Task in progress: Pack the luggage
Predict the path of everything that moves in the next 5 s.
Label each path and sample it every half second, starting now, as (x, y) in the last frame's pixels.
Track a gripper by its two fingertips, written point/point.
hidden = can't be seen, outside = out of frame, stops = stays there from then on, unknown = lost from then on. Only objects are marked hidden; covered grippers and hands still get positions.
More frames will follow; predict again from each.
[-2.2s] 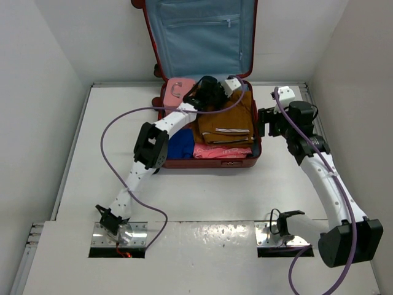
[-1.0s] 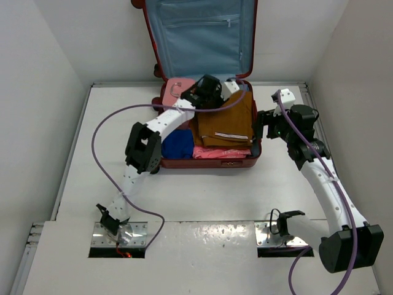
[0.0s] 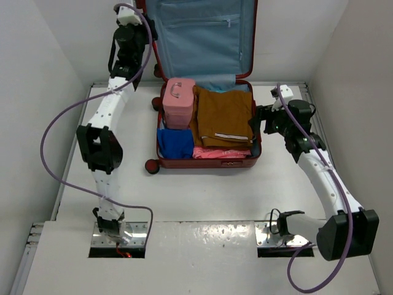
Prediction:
red hard-shell suitcase: (207, 89) (206, 89) (204, 91) (210, 108) (206, 118) (206, 120) (209, 120) (213, 121) (215, 123) (215, 123) (213, 118)
robot's left gripper: (141, 23)/(154, 21) (150, 40)/(156, 38) (151, 49)/(152, 49) (139, 66)/(158, 83) (105, 103)/(127, 124) (98, 79)/(108, 84) (152, 132)/(154, 134) (169, 141)/(171, 155) (131, 70)/(145, 76) (141, 55)/(153, 56) (152, 86)/(155, 87)
robot's right gripper: (249, 121)/(267, 117) (247, 118)/(265, 115) (247, 117)/(265, 114) (252, 117)/(270, 113) (295, 124)/(316, 124) (284, 134)/(301, 137) (267, 141)/(283, 142) (277, 134)/(294, 136) (271, 145)/(274, 143) (253, 180)/(254, 178) (251, 176)/(252, 174)

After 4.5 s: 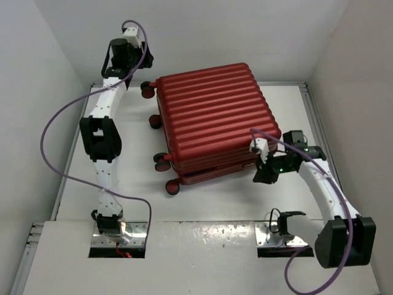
red hard-shell suitcase: (215, 123) (213, 117) (215, 114) (223, 109) (227, 101) (225, 101) (228, 102) stops
robot's left gripper: (141, 56)/(153, 56) (152, 86)/(155, 87) (156, 105)/(158, 107) (171, 110)/(173, 114) (174, 108)/(181, 116) (171, 123)/(174, 132) (179, 126)/(182, 135) (187, 128)/(190, 138) (190, 124)/(192, 134) (189, 124)/(191, 134) (184, 126)/(187, 136)
robot's right gripper: (253, 180)/(254, 178) (251, 176)/(252, 174) (262, 148)/(266, 148) (266, 116)/(271, 118) (269, 92)/(280, 93) (275, 102)/(289, 102) (278, 119)/(293, 116) (266, 138)/(282, 131) (279, 115)/(298, 108) (283, 108)/(301, 100) (281, 126)/(295, 118)

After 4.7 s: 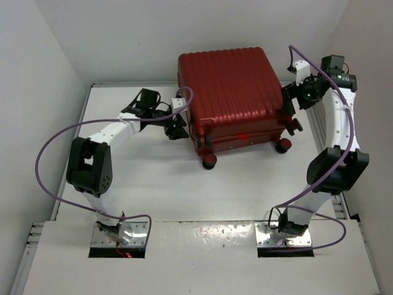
robot's left gripper: (187, 125)/(189, 136) (184, 125)/(187, 136) (176, 139)/(182, 150) (185, 130)/(189, 137) (192, 131)/(194, 134) (194, 140)/(194, 140) (206, 150)/(207, 155) (186, 139)/(190, 147) (189, 128)/(193, 136) (194, 132)/(194, 135) (194, 138)/(194, 138)
robot's right gripper: (283, 112)/(300, 103) (279, 134)/(292, 127) (280, 129)/(292, 122) (282, 123)/(294, 115) (283, 124)/(295, 117) (284, 124)/(297, 118) stops

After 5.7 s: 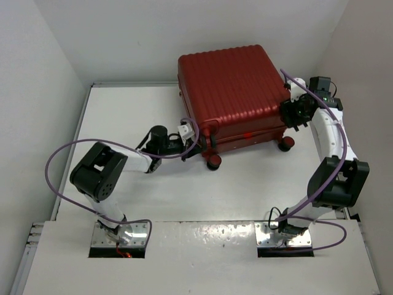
red hard-shell suitcase: (233, 100) (239, 102) (242, 103) (237, 101) (239, 101) (239, 101) (239, 101) (238, 101) (235, 100) (224, 94) (197, 92)
robot's left gripper: (205, 151)/(205, 151) (211, 152)/(211, 152) (212, 153)/(212, 153) (210, 151)/(210, 151) (210, 151)/(210, 151) (211, 151)/(211, 151) (210, 151)/(210, 151) (208, 150)/(208, 150) (203, 147)/(203, 147) (186, 136)/(186, 136) (161, 130)/(161, 130)
robot's right gripper: (286, 123)/(299, 118) (300, 129)/(316, 130) (298, 127)/(313, 129) (293, 112)/(310, 111) (299, 104)/(318, 105) (329, 121)/(332, 122) (304, 140)/(308, 142) (290, 134)/(299, 137) (285, 135)/(289, 135) (268, 134)/(270, 134) (235, 143)/(237, 144)

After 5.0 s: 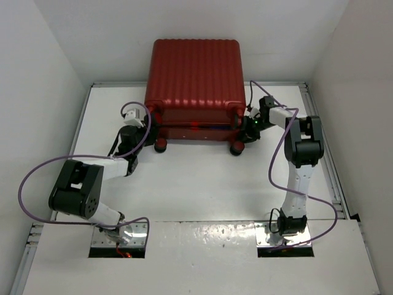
red hard-shell suitcase: (195, 92) (186, 92) (171, 96) (167, 96) (161, 95) stops
robot's left gripper: (160, 130)/(160, 130) (161, 128)/(161, 128) (179, 135)/(179, 135) (192, 148)/(192, 148) (190, 148)/(190, 148) (194, 143)/(194, 143) (197, 134)/(216, 145) (142, 118)/(166, 120) (123, 124)/(146, 123) (122, 129)/(144, 126) (127, 131)/(148, 128)
robot's right gripper: (234, 143)/(236, 143) (226, 143)/(228, 144) (203, 152)/(205, 153) (196, 153)/(198, 155) (191, 152)/(191, 153) (209, 122)/(216, 124) (221, 134)/(229, 133) (198, 146)/(205, 142) (194, 140)/(202, 138) (192, 147)/(199, 147) (190, 143)/(194, 144)

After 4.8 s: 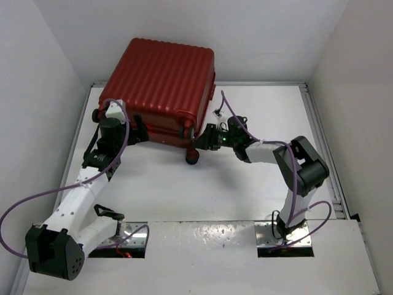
red hard-shell suitcase: (158, 95) (158, 95) (158, 95) (159, 95) (160, 95) (160, 95) (163, 99) (169, 100) (179, 99) (182, 99) (182, 99)
robot's left gripper: (126, 130)/(147, 127) (131, 130)/(151, 129) (168, 119)/(188, 124) (180, 128)/(201, 132) (183, 129)/(198, 132) (184, 130)/(198, 134) (176, 140)/(187, 149) (152, 147)/(163, 157) (126, 142)/(135, 147) (171, 118)/(186, 130) (186, 136)/(204, 145)
robot's right gripper: (191, 145)/(196, 145) (189, 141)/(190, 141) (194, 141)/(194, 141) (194, 140)/(194, 140) (197, 139)/(197, 138) (199, 138)/(200, 138) (206, 138)/(206, 138) (216, 122)/(216, 122) (235, 111)/(235, 111) stops

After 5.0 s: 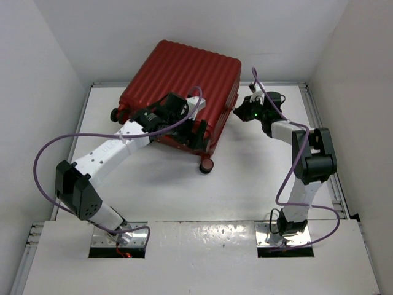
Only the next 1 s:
robot's left gripper: (186, 137)/(203, 146) (188, 132)/(208, 140) (191, 132)/(210, 140)

